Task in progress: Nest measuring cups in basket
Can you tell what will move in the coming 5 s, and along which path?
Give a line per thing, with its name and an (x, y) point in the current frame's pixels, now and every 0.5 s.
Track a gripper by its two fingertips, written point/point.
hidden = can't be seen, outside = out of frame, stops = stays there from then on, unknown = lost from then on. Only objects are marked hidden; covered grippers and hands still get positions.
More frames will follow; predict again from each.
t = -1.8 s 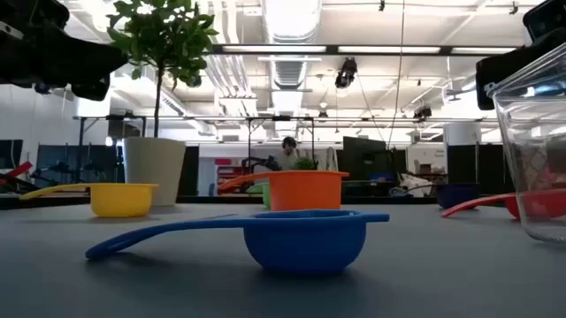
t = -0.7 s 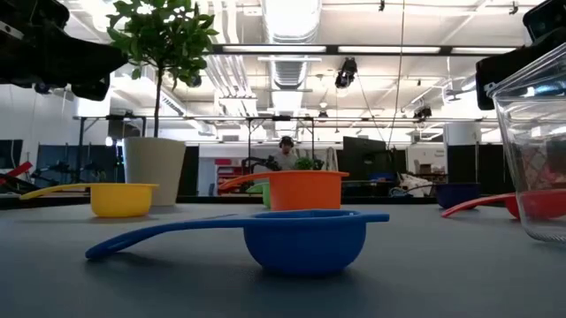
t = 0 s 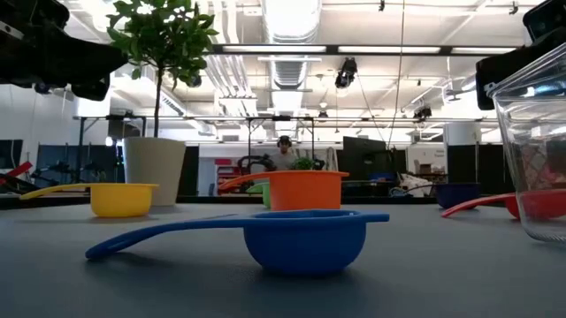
yellow measuring cup: (115, 198) (115, 198) (115, 198) (115, 198) (115, 198) (115, 198) (115, 198) (115, 198) (129, 181) (209, 142) (301, 126)
robot's left gripper: (127, 59)/(124, 56) (127, 59)/(124, 56) (127, 59)/(124, 57) (127, 59)/(124, 56) (127, 54)/(124, 50) (137, 73)/(136, 71) (129, 126)/(129, 118) (98, 180)/(107, 181) (110, 196)/(112, 197) (219, 96)/(219, 96) (306, 129)/(306, 129)

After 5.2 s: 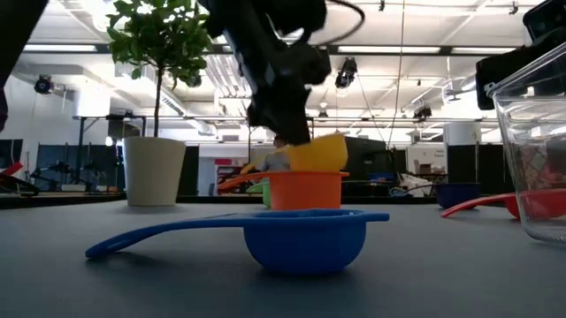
yellow measuring cup: (311, 155) (308, 183) (310, 185) (310, 185) (310, 185) (309, 183) (308, 178) (315, 182) stops
orange measuring cup: (301, 192) (308, 192) (310, 192) (310, 192) (310, 192) (310, 191) (311, 187) (316, 189) (319, 192) (320, 190) (321, 187)
robot's left gripper: (309, 155)/(309, 155) (299, 172)/(304, 170) (302, 145)/(310, 138) (274, 142)/(277, 135) (254, 169)/(253, 168) (258, 164)/(254, 165) (252, 185)/(247, 189) (255, 182)/(250, 184) (267, 163)/(259, 159) (267, 175)/(259, 172) (265, 189)/(257, 188)

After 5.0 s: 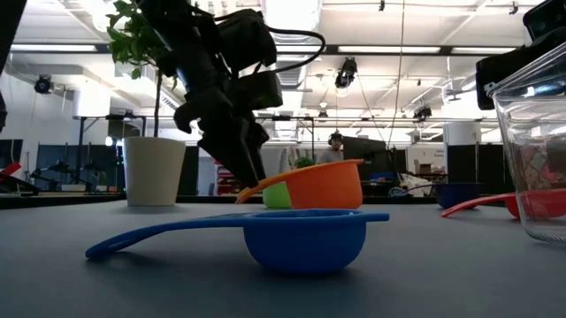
yellow measuring cup: (318, 179) (311, 147) (311, 183) (315, 189) (319, 196) (322, 199) (304, 197) (218, 171) (115, 194) (104, 198) (104, 198)
orange measuring cup: (321, 187) (365, 190) (369, 193) stops
robot's left gripper: (265, 189)/(257, 188) (264, 179)/(261, 178) (275, 142)/(275, 141) (275, 156)/(269, 152) (275, 190)/(270, 187) (279, 207)/(277, 208) (247, 208)/(243, 209) (168, 184)/(165, 183) (45, 204)/(45, 201) (107, 136)/(106, 125) (255, 114)/(251, 111)

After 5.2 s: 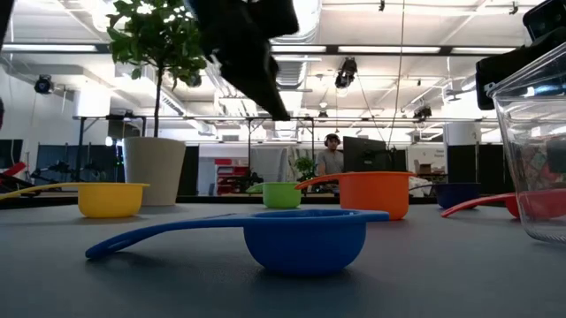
orange measuring cup: (369, 193) (368, 185) (366, 176) (365, 167) (381, 183) (381, 183) (381, 183) (381, 183) (362, 182) (334, 180) (309, 181)
robot's left gripper: (288, 120)/(284, 117) (327, 158)/(322, 162) (329, 184)/(324, 189) (314, 191)/(312, 192) (305, 170)/(304, 170) (355, 114)/(358, 109) (396, 105)/(397, 97) (408, 131)/(409, 128) (385, 147)/(386, 145) (357, 151)/(358, 149) (312, 150)/(313, 148)

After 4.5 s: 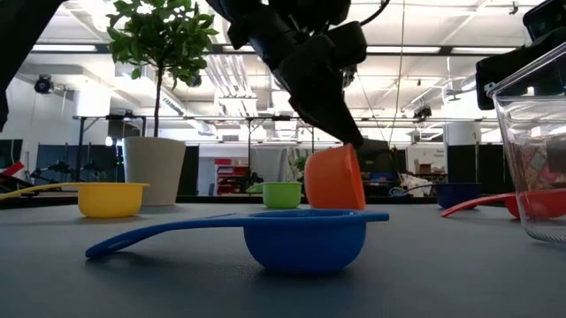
orange measuring cup: (334, 180) (309, 181) (284, 182) (259, 183) (235, 182) (249, 179) (235, 184) (218, 192) stops
robot's left gripper: (357, 151)/(358, 149) (312, 150)/(313, 148) (291, 152)/(292, 149) (279, 155)/(280, 151) (254, 165)/(255, 160) (278, 148)/(280, 142) (268, 139)/(273, 137) (270, 162)/(273, 164) (258, 159)/(251, 163) (260, 157)/(240, 163) (261, 168)/(240, 174)

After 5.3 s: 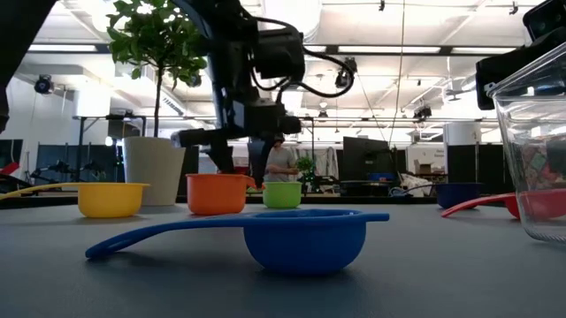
orange measuring cup: (218, 193) (237, 193) (255, 193) (259, 193) stops
green measuring cup: (279, 194) (279, 194) (279, 194) (279, 194) (279, 194) (279, 194) (277, 184) (273, 171) (270, 158) (267, 141) (259, 164)
robot's left gripper: (258, 188)/(239, 193) (275, 171)/(274, 172) (279, 166)/(279, 166) (285, 164)/(285, 164) (269, 175)/(269, 175) (268, 175)/(266, 178) (272, 185)/(271, 189) (280, 194)/(280, 194) (276, 160)/(276, 160) (268, 144)/(268, 144) (251, 172)/(251, 172)

